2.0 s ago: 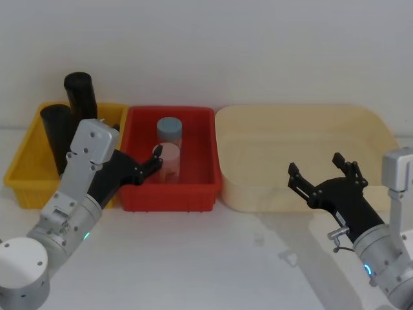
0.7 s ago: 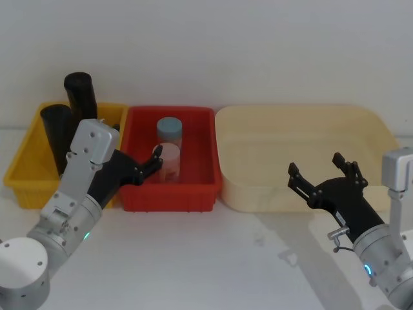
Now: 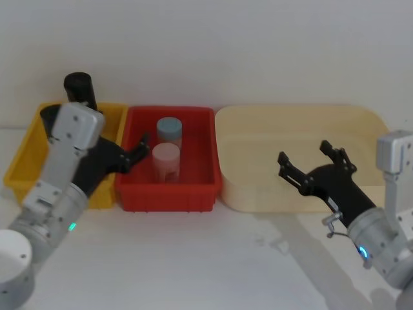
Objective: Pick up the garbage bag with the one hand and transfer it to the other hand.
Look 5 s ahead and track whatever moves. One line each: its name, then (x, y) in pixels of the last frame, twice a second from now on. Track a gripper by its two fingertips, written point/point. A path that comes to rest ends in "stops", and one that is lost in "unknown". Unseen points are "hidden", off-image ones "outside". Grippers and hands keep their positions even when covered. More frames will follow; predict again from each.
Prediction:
robot's left gripper: (106, 113)/(149, 135) (17, 100)/(70, 118) outside/(12, 115) outside/(29, 110) (7, 103)/(53, 114) (28, 108)/(70, 119) (38, 111)/(79, 122) (43, 111)/(84, 122) (51, 112)/(79, 119) (55, 112)/(77, 118) (55, 112)/(77, 118)
robot's right gripper: (282, 156)/(322, 144) (238, 130)/(274, 114) (181, 107)/(215, 90) (165, 102)/(198, 83) (154, 111)/(187, 91) (151, 123)/(183, 104) (151, 131)/(183, 112) (152, 135)/(183, 116) (152, 141)/(182, 123) (150, 144)/(178, 126) (148, 153)/(175, 134)

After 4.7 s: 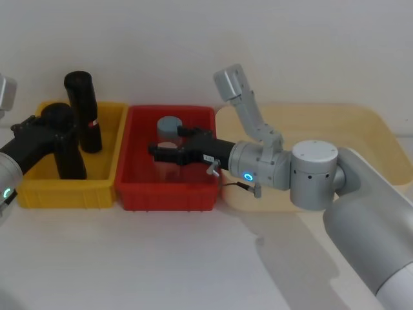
black garbage bag roll: (64, 141) (64, 141) (64, 141) (64, 141) (64, 141) (70, 129) (84, 101) (98, 73) (153, 61) (218, 54) (237, 55)
pink-lidded jar: (166, 163) (166, 163) (166, 163) (166, 163) (166, 163) (171, 152) (185, 124) (199, 95) (257, 87) (326, 83) (327, 157)
robot's left gripper: (55, 112)/(77, 118) (55, 112)/(77, 118) (55, 112)/(77, 118) (55, 112)/(77, 118) (55, 112)/(77, 118) (55, 112)/(77, 118) (52, 88)/(76, 95) (75, 36)/(100, 44) (150, 13)/(173, 21) (211, 14)/(233, 21) (233, 14)/(255, 23)
robot's right gripper: (149, 147)/(177, 129) (149, 156)/(175, 136) (151, 160)/(177, 138) (151, 163)/(176, 140) (153, 160)/(170, 144) (153, 160)/(170, 144) (151, 142)/(168, 126) (179, 90)/(198, 73) (239, 65)/(262, 49) (310, 73)/(337, 59) (342, 93)/(381, 76)

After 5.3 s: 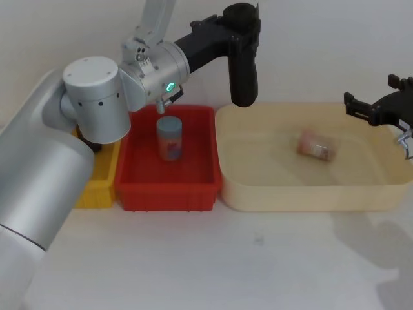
robot's right gripper: (346, 97)/(388, 78) (326, 100)/(366, 78) (292, 98)/(327, 74) (273, 87)/(308, 65) (253, 93)/(284, 69) (244, 94)/(274, 68) (235, 89)/(266, 64) (225, 85)/(255, 58) (221, 82)/(249, 57) (225, 76)/(241, 61) (225, 75)/(241, 61)

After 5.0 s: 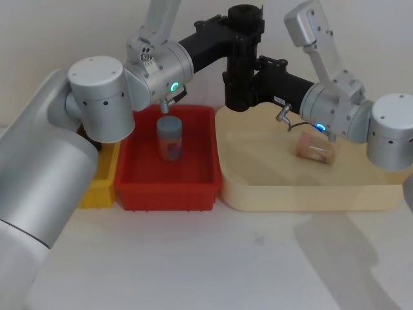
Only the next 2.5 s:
black garbage bag roll: (241, 58) (240, 61) (274, 55) (308, 86) (327, 143) (343, 158)
pink-lidded jar: (316, 148) (316, 148) (316, 148) (322, 144) (331, 138) (329, 138)
robot's left gripper: (242, 15)/(263, 23) (236, 13)/(270, 26) stops
robot's right gripper: (225, 75)/(241, 61) (225, 75)/(242, 61) (257, 63)/(275, 51) (295, 63)/(318, 50) (302, 67)/(338, 49) (306, 67)/(343, 49)

